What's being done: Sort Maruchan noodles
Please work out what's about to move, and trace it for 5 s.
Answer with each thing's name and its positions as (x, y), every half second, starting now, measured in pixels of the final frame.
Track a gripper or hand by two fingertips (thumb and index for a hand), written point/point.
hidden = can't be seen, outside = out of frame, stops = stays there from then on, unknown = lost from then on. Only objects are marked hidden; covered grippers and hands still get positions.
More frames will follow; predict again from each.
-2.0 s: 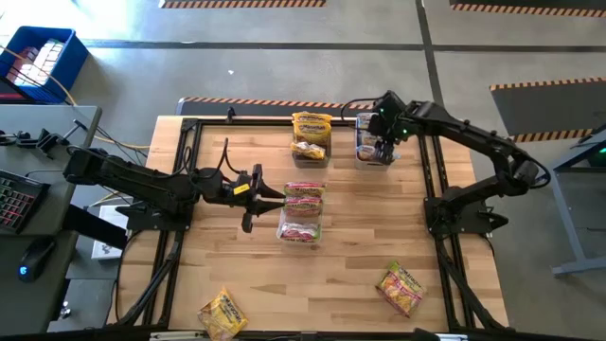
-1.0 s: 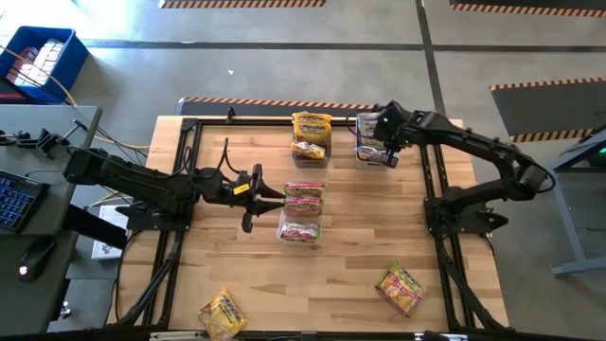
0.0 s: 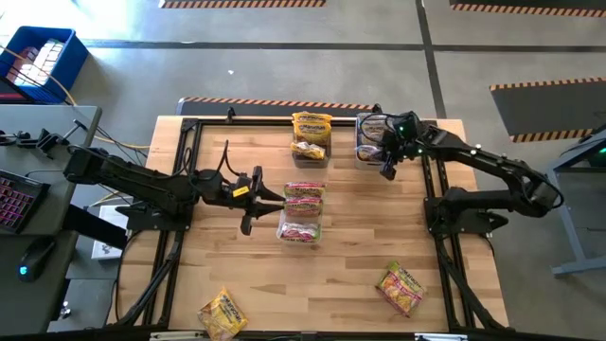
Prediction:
yellow noodle packet: (223, 315) (223, 315) (223, 315) (223, 315) (223, 315) (223, 315) (224, 318) (233, 314) (259, 280) (281, 253) (292, 240)
robot's left gripper: (286, 201)/(285, 207) (286, 201)/(285, 207) (286, 201)/(285, 208) (281, 221)/(280, 226) (259, 252)/(259, 256) (231, 290)/(231, 301) (229, 297)/(228, 308) (232, 301)/(231, 302) (259, 265)/(259, 265) (277, 244)/(277, 244) (286, 234)/(286, 234)
robot's right gripper: (374, 157)/(374, 157) (374, 154)/(374, 154) (369, 144)/(369, 144) (355, 155)/(355, 155) (345, 179)/(345, 179) (345, 188)/(345, 188) (345, 192)/(345, 192) (345, 192)/(345, 192) (331, 217)/(330, 206) (296, 240)/(298, 224) (285, 243)/(288, 227)

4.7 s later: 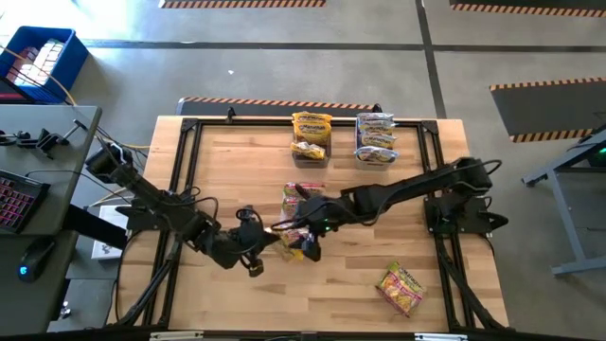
yellow noodle packet: (288, 246) (295, 236) (295, 230) (292, 205) (301, 165) (305, 130) (306, 132) (306, 132) (307, 134) (309, 137) (312, 139)
clear plastic bin: (301, 217) (301, 217) (301, 215) (305, 198) (307, 190) stops
pink noodle packet: (304, 192) (304, 192) (304, 192) (305, 189) hidden (306, 178) stops
pink noodle packet: (302, 207) (302, 207) (302, 207) (305, 199) (308, 193) stops
pink noodle packet: (299, 231) (299, 231) hidden hidden (308, 207) stops
human hand: outside outside outside outside outside outside (347, 329)/(342, 318) (339, 324)/(343, 314) (352, 332)/(345, 321) (356, 339)/(347, 336) outside
robot's left gripper: (280, 237)/(280, 237) (287, 235)/(287, 235) (290, 237)/(290, 238) (289, 230)/(289, 239) (279, 206)/(280, 211) (273, 198)/(273, 198) (273, 197)/(273, 197) (273, 197)/(273, 197) (273, 197)/(273, 197) (276, 200)/(276, 200) (274, 173)/(274, 173)
robot's right gripper: (290, 245)/(292, 229) (285, 243)/(288, 227) (289, 239)/(290, 233) (305, 206)/(305, 201) (306, 160)/(307, 155) (313, 135)/(313, 131) (313, 138)/(313, 134) (314, 137)/(314, 126) (316, 135)/(316, 134) (313, 128)/(313, 126) (329, 161)/(329, 161)

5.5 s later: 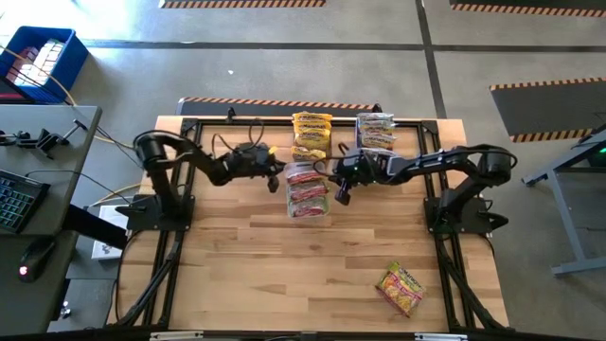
clear plastic bin: (307, 190) (307, 197) (307, 203) (306, 207) (304, 206) (303, 205) stops
pink noodle packet: (306, 178) (305, 185) (304, 193) (303, 197) (303, 195) (303, 194) (303, 194) (303, 194) (303, 193) stops
pink noodle packet: (308, 193) (308, 200) (308, 207) (307, 211) (305, 209) (303, 208) (303, 208) (303, 208) (303, 207) stops
pink noodle packet: (309, 207) (310, 215) (311, 222) (310, 226) (306, 225) (303, 224) (303, 224) (303, 224) (303, 222) stops
robot's left gripper: (290, 167)/(290, 167) (296, 180)/(296, 180) (279, 177)/(279, 177) (282, 196)/(282, 196) (285, 187)/(285, 187) (277, 189)/(277, 189) (278, 198)/(278, 200) (278, 200)/(278, 204) (281, 213)/(281, 217) (282, 213)/(282, 222) (287, 213)/(287, 222)
robot's right gripper: (329, 178)/(329, 178) (325, 189)/(325, 189) (326, 194)/(326, 194) (324, 194)/(324, 194) (327, 194)/(327, 193) (307, 226)/(306, 217) (301, 226)/(300, 218) (300, 226)/(300, 224) (300, 221)/(300, 221) (297, 218)/(297, 218) (296, 213)/(296, 213)

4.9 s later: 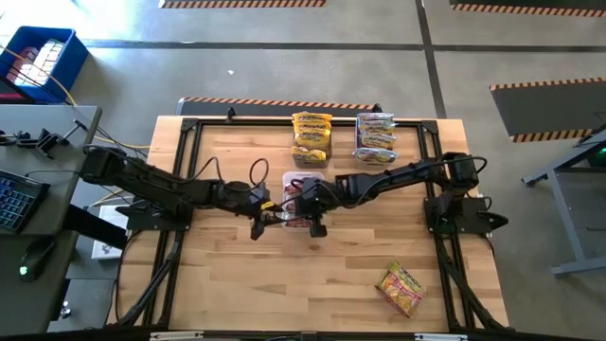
clear plastic bin: (303, 201) (303, 199) (304, 198) (305, 194) stops
pink noodle packet: (303, 189) (303, 188) (304, 187) (305, 180) (307, 172) (307, 168) stops
pink noodle packet: (303, 204) (303, 201) (304, 198) (305, 191) (306, 180) (306, 176) stops
pink noodle packet: (303, 219) (303, 216) (304, 214) (305, 205) (306, 193) (306, 189) stops
robot's left gripper: (283, 212)/(283, 221) (294, 216)/(295, 226) (294, 217)/(295, 220) (298, 206)/(298, 206) (300, 190)/(300, 190) (300, 184)/(300, 184) (297, 181)/(298, 183) (293, 198)/(293, 201) (299, 193)/(299, 193) stops
robot's right gripper: (296, 214)/(296, 214) (303, 205)/(303, 205) (308, 200)/(308, 200) (315, 205)/(315, 203) (310, 206)/(310, 204) (311, 198)/(311, 198) (307, 193)/(307, 193) (306, 190)/(306, 190) (306, 190)/(306, 190) (310, 201)/(311, 194) (358, 249)/(360, 240)

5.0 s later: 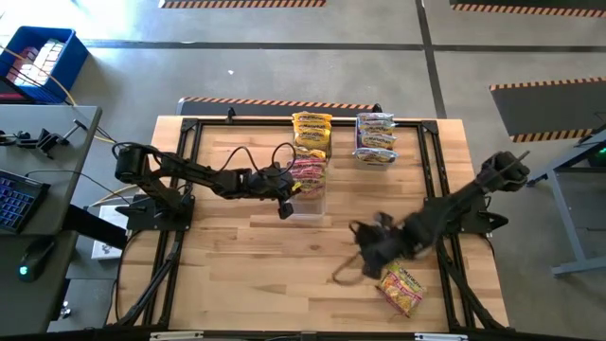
pink noodle packet: (401, 289) (401, 289) (401, 289) (400, 293) (392, 294) (387, 293) (383, 293) (383, 293) (382, 293) (373, 289) (364, 284)
robot's right gripper: (358, 249)/(360, 240) (402, 278)/(407, 267) (407, 278)/(413, 271) (402, 284)/(409, 274) (392, 282)/(394, 279) (373, 270)/(373, 270) (379, 276)/(381, 265) (376, 279)/(379, 266) (375, 283)/(377, 272) (370, 279)/(370, 279) (347, 252)/(347, 252)

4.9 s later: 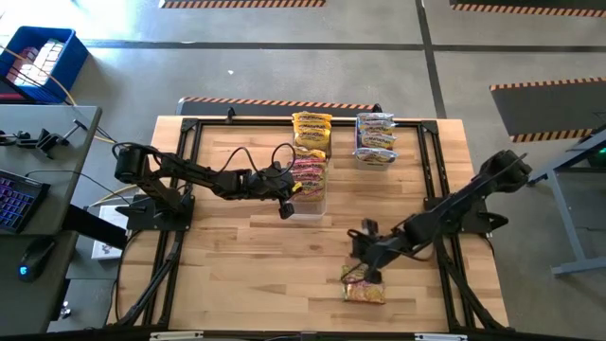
pink noodle packet: (364, 284) (364, 284) (364, 284) (354, 279) (344, 271) (334, 253) (328, 237) (326, 232) (324, 235) (325, 244) (334, 233)
robot's right gripper: (352, 258)/(352, 258) (371, 269)/(373, 261) (374, 278)/(383, 266) (367, 267)/(370, 264) (351, 252)/(351, 252) (337, 230)/(337, 230) (325, 217)/(325, 216) (333, 219)/(340, 209) (325, 222)/(329, 216) (328, 232)/(328, 232) (328, 216)/(328, 216)

